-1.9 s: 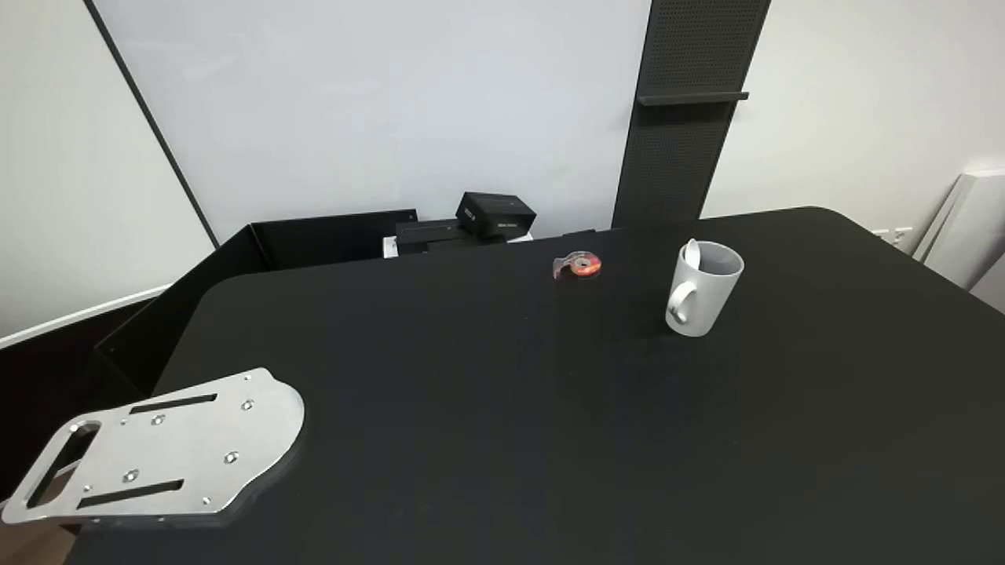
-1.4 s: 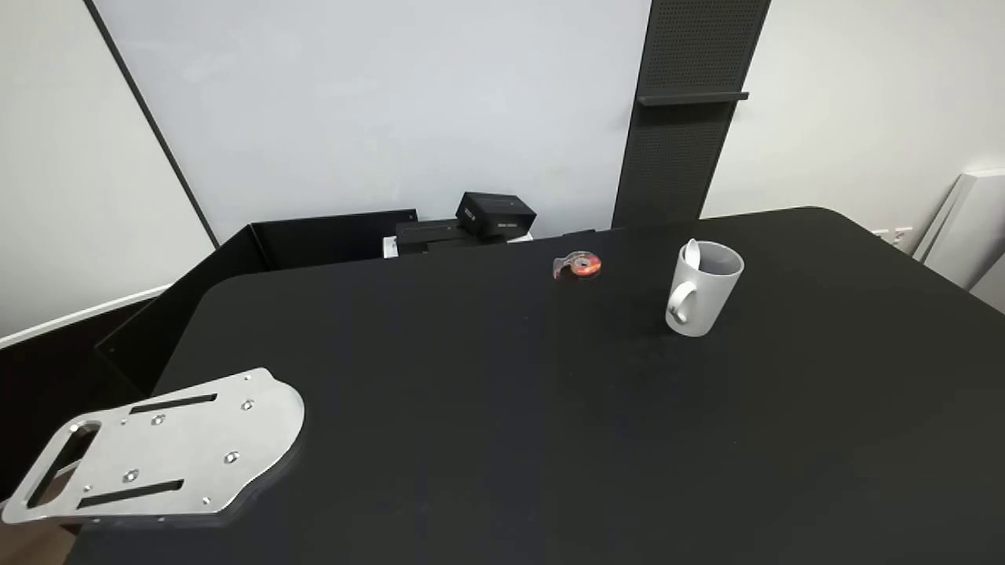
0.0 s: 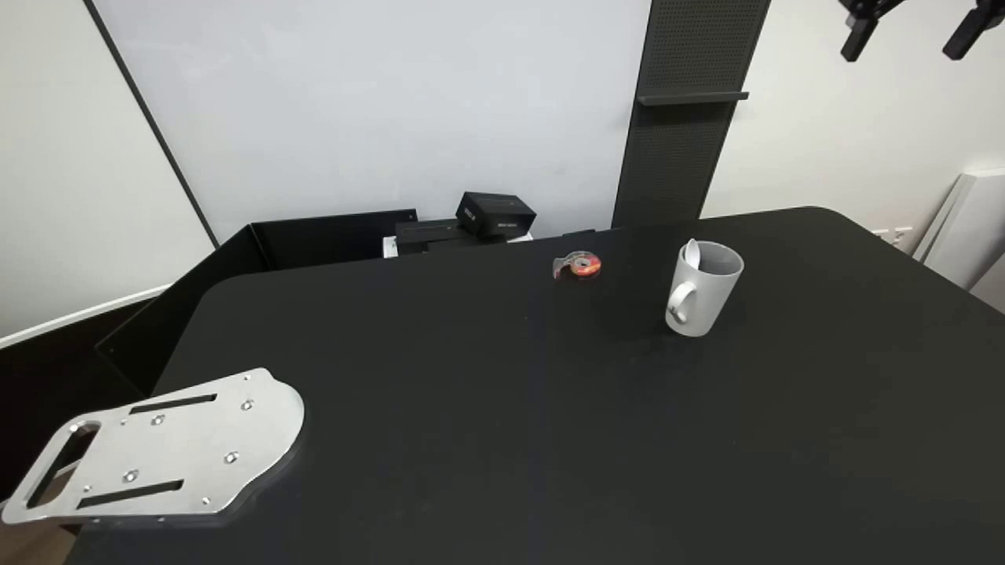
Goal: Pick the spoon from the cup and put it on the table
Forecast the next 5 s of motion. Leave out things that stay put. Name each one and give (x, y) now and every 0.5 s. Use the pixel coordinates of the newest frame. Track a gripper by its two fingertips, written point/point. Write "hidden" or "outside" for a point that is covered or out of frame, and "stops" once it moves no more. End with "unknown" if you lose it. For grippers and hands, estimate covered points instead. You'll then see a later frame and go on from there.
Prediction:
gripper: (944, 54)/(851, 56) (901, 79)/(807, 73) (848, 107)/(762, 97) (775, 126)/(706, 110) (769, 132)/(701, 116) (771, 147)/(704, 132) (751, 205)/(691, 189) (724, 232)/(668, 214) (713, 238)/(660, 219) (713, 241)/(661, 223) (706, 245)/(661, 228)

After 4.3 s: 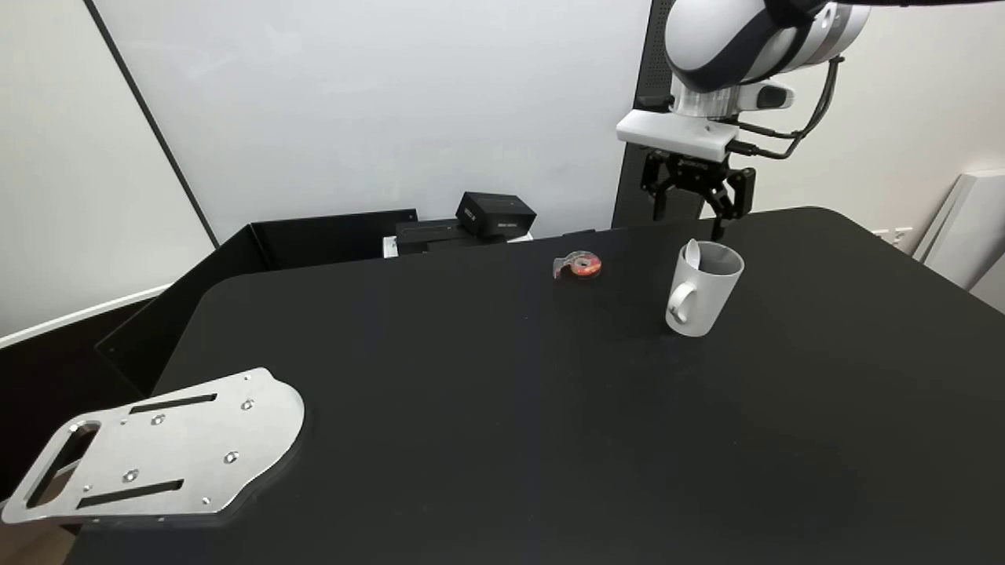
white plastic spoon: (696, 278) (696, 278) (694, 276) (691, 267) (684, 244) (679, 214) (711, 182) (763, 197) (812, 234) (827, 297) (828, 328)
gripper: (713, 239)/(660, 220) (712, 244)/(660, 225) (694, 245)/(663, 233) (678, 236)/(674, 235) (669, 209)/(667, 208) (662, 177)/(660, 177) (692, 142)/(690, 142) (752, 142)/(750, 142) (797, 199)/(795, 199) (811, 263)/(808, 262) (793, 247)/(773, 241)

